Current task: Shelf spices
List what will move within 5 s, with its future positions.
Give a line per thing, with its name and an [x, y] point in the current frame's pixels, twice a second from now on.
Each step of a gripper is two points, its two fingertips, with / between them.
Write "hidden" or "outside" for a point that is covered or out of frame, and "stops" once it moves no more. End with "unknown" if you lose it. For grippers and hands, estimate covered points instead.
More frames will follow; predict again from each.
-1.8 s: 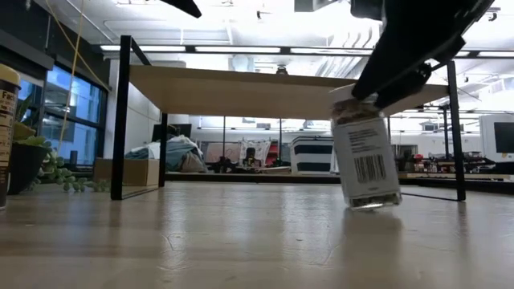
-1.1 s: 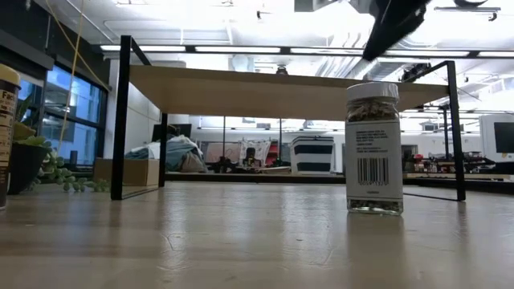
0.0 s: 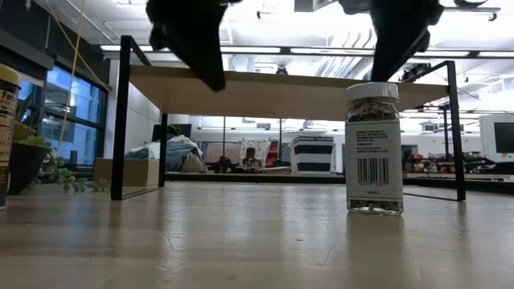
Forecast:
wooden shelf with black frame: [284, 112] [278, 120] [270, 129] [265, 133] stops
robot's left gripper: [222, 90]/[222, 90] [202, 134]/[202, 134] [213, 134]/[213, 135] [196, 138]/[196, 138] [183, 55]/[183, 55] [27, 9]/outside outside outside [22, 60]/outside [22, 65]/outside [12, 78]/outside
robot's right gripper: [373, 89]/[373, 89] [349, 111]/[349, 111] [326, 120]/[326, 120] [318, 118]/[318, 118] [336, 63]/[336, 63] [354, 22]/[354, 23] [348, 18]/[349, 27] [347, 13]/[348, 34] [344, 16]/[345, 36] [341, 20]/[343, 37] [341, 26]/[344, 41]

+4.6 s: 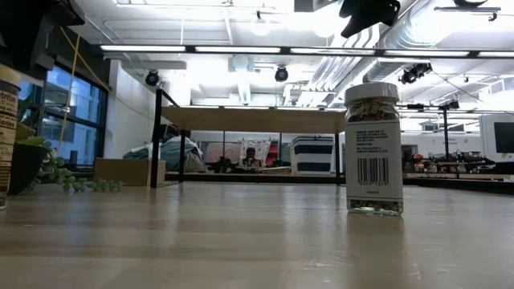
yellow-lidded spice container: [3, 136] [3, 136] [2, 135] [15, 102] [108, 59] [185, 68] [190, 86] stops
robot's left gripper: [11, 68]/outside [9, 83]/outside [2, 134]/outside outside [179, 5]/outside [185, 69]/[192, 65] [191, 87]/[196, 83] [192, 87]/[196, 81] [212, 59]/[218, 50] outside [268, 25]/outside
robot's right gripper: [340, 20]/[343, 37] [341, 27]/[344, 41] [340, 28]/[344, 41] [341, 28]/[344, 42] [356, 43]/[359, 52] [355, 43]/[359, 53] [354, 42]/[360, 53] [353, 42]/[360, 53] [358, 45]/[363, 54] [402, 37]/[398, 47] [457, 43]/[451, 57]

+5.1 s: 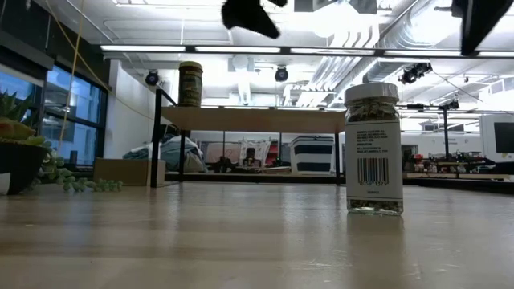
white-labelled glass spice jar: [373, 149] [373, 149] [377, 149] [381, 149] [386, 149] [374, 86] [254, 34] [233, 78] [227, 87] stops
robot's left gripper: [277, 33]/[284, 1] [356, 54]/[363, 21] [376, 100]/[384, 77] [380, 96]/[392, 75] [382, 144]/[404, 130] [394, 105]/[411, 90] [263, 22]/[269, 18] [234, 84]/[241, 81] [230, 85]/[239, 82] [239, 49]/[249, 43] [267, 2]/outside
robot's right gripper: [474, 41]/[466, 56] [498, 33]/[492, 50] [480, 35]/[481, 50] [472, 34]/[476, 50] [470, 35]/[474, 50] [463, 35]/[468, 49] [433, 42]/[442, 53] [413, 50]/[423, 59] [411, 49]/[422, 59] [415, 44]/[422, 54] outside

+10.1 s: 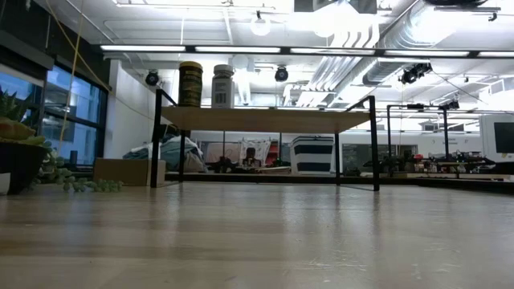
robot's right gripper: outside outside outside outside outside outside outside outside [289, 64]/[300, 70] [289, 108]/[299, 111] [276, 99]/[294, 106]

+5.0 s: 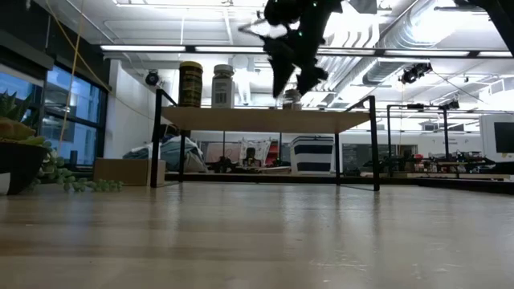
small glass spice jar: [292, 102] [292, 102] [292, 102] [290, 102] [287, 103] [282, 102] [270, 102] [252, 101] stops
robot's right gripper: [276, 99]/[294, 106] [313, 71]/[321, 70] [325, 109]/[325, 109] [301, 100]/[301, 100] [272, 93]/[272, 93] [302, 100]/[302, 100] [279, 106]/[279, 106] [313, 88]/[313, 88] [457, 21]/[464, 28] outside outside

